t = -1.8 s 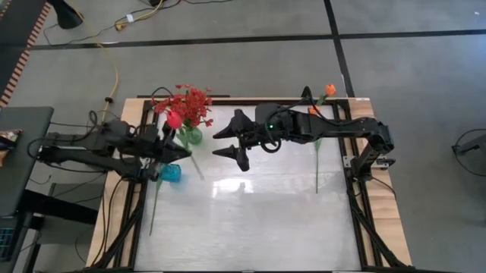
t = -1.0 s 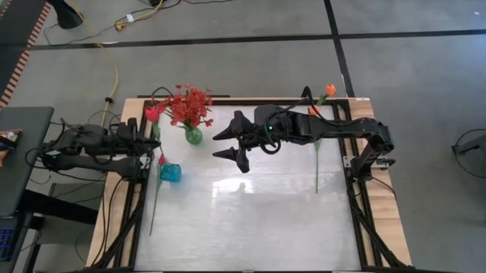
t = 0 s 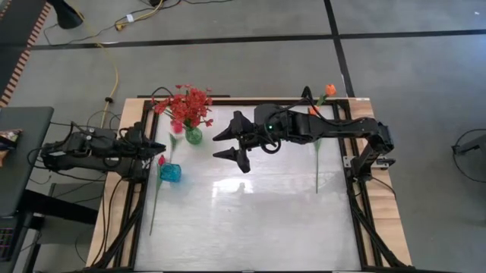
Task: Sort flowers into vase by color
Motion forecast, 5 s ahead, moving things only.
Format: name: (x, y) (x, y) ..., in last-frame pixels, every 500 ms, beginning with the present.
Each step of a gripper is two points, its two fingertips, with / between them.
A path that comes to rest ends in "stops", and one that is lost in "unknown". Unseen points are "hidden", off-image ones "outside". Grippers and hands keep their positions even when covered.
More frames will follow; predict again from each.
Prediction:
robot's left gripper: (166, 148)/(166, 149) (163, 147)/(163, 151) (159, 171)/(159, 175) (151, 187)/(150, 190) (153, 203)/(152, 204) (150, 188)/(154, 192) (150, 198)/(156, 202) (153, 203)/(161, 205) (155, 205)/(162, 207) (154, 202)/(160, 204) (155, 203)/(157, 203)
robot's right gripper: (214, 155)/(214, 140) (214, 155)/(214, 140) (214, 152)/(214, 137) (216, 155)/(216, 140) (217, 155)/(217, 140) (221, 158)/(221, 143) (239, 172)/(234, 157) (252, 167)/(246, 152) (259, 171)/(252, 157) stops

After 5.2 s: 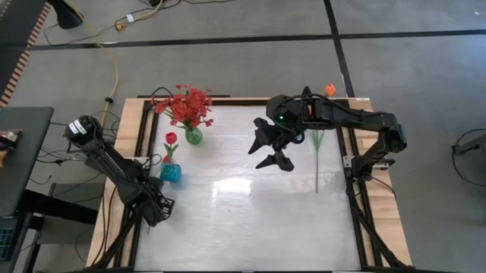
red tulip: (170, 150) (173, 150) (180, 148) (187, 146) stops
red tulip: (158, 190) (162, 186) (164, 176) (164, 154) (167, 140) (164, 150) (160, 156) (157, 155) (155, 158) (154, 162) (149, 173)
square blue glass vase: (171, 173) (173, 172) (178, 170) (185, 169) stops
robot's left gripper: (156, 203)/(156, 203) (158, 197)/(158, 197) (164, 189)/(164, 189) (156, 168)/(156, 168) (164, 147)/(164, 147) (155, 165)/(155, 165) (151, 164)/(151, 164) (144, 164)/(144, 164) (143, 159)/(143, 159) (135, 164)/(135, 164) (124, 177)/(124, 177)

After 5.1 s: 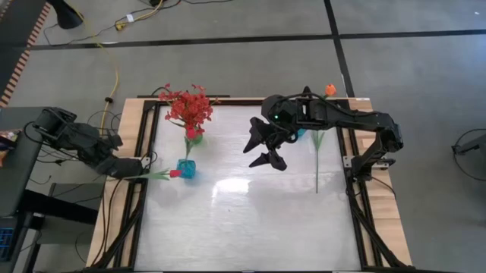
red tulip: (148, 176) (165, 164) (159, 106) (196, 99) (216, 93) (232, 88) (236, 89) (231, 93) (228, 101) (227, 106) (227, 106)
robot's left gripper: (123, 178)/(123, 178) (137, 173)/(137, 173) (155, 134)/(155, 134) (190, 115)/(190, 115) (208, 107)/(208, 107) (220, 106)/(220, 106) (222, 107)/(222, 107) (224, 108)/(224, 109) (222, 117)/(223, 124) (223, 122)/(223, 130) (228, 125)/(228, 132)
robot's right gripper: (250, 166)/(244, 153) (249, 166)/(244, 152) (237, 156)/(231, 141) (229, 124)/(223, 103) (225, 109)/(222, 89) (224, 107)/(222, 90) (223, 104)/(222, 95) (222, 105)/(222, 104) (222, 121)/(222, 121) stops

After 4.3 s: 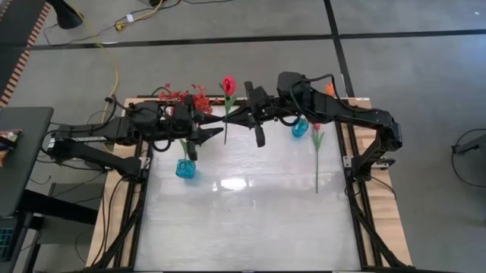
red tulip: (227, 106) (227, 106) (227, 106) (223, 110) (209, 129) (194, 147) (194, 150) (194, 152) (196, 152) (193, 155) (191, 157)
robot's left gripper: (221, 118)/(223, 127) (228, 124)/(228, 133) (228, 126)/(228, 127) (226, 122)/(226, 122) (196, 137)/(196, 137) (189, 161)/(189, 161) (190, 158)/(190, 158) (189, 158)/(189, 158) (189, 160)/(189, 161) (186, 163)/(187, 168) (171, 157)/(172, 161)
robot's right gripper: (223, 121)/(223, 120) (223, 120)/(223, 120) (223, 121)/(223, 119) (225, 123)/(224, 113) (249, 123)/(248, 109) (248, 135)/(246, 121) (247, 135)/(245, 122) (246, 134)/(244, 121) (246, 135)/(244, 121) (247, 136)/(246, 123) (256, 151)/(255, 139)

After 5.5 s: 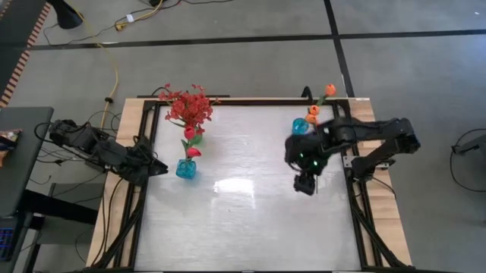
red tulip: (317, 152) (317, 152) (317, 152) (316, 152) (320, 146) (330, 114) (335, 88) (299, 100) (263, 112) (241, 118) (227, 119)
robot's left gripper: (168, 168)/(168, 172) (174, 175)/(174, 179) (177, 180)/(178, 183) (177, 179)/(178, 182) (178, 175)/(180, 178) (176, 180)/(177, 184) (174, 177)/(174, 181) (177, 181)/(176, 184) (188, 167)/(185, 172) (218, 157)/(216, 163) (225, 139)/(224, 146)
robot's right gripper: (297, 189)/(301, 178) (309, 167)/(319, 164) (309, 164)/(320, 161) (319, 163)/(321, 162) (322, 155)/(322, 155) (330, 127)/(331, 127) (333, 104)/(334, 104) (302, 115)/(302, 115) (271, 131)/(271, 131) (246, 141)/(246, 140) (233, 140)/(233, 140)

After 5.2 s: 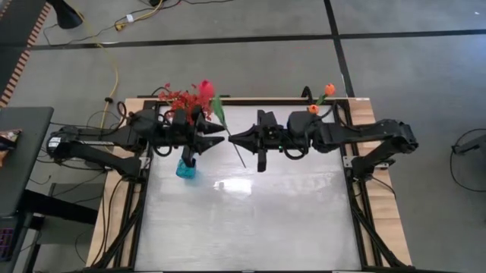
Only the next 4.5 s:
red tulip: (222, 118) (216, 116) (215, 113) (214, 117) (214, 118) (208, 118) (186, 118) (172, 119) (166, 122) (171, 127)
robot's left gripper: (225, 129)/(224, 138) (225, 126)/(224, 136) (225, 126)/(224, 136) (225, 130)/(225, 132) (225, 131)/(225, 131) (222, 132)/(222, 132) (194, 134)/(194, 134) (174, 142)/(174, 142) (179, 138)/(179, 138) (178, 139)/(178, 139)
robot's right gripper: (230, 140)/(230, 140) (225, 136)/(225, 136) (223, 134)/(223, 133) (223, 135)/(223, 135) (223, 137)/(223, 134) (223, 139)/(223, 132) (226, 141)/(227, 127) (227, 150)/(228, 136) (229, 158)/(230, 144) (230, 160)/(231, 146)

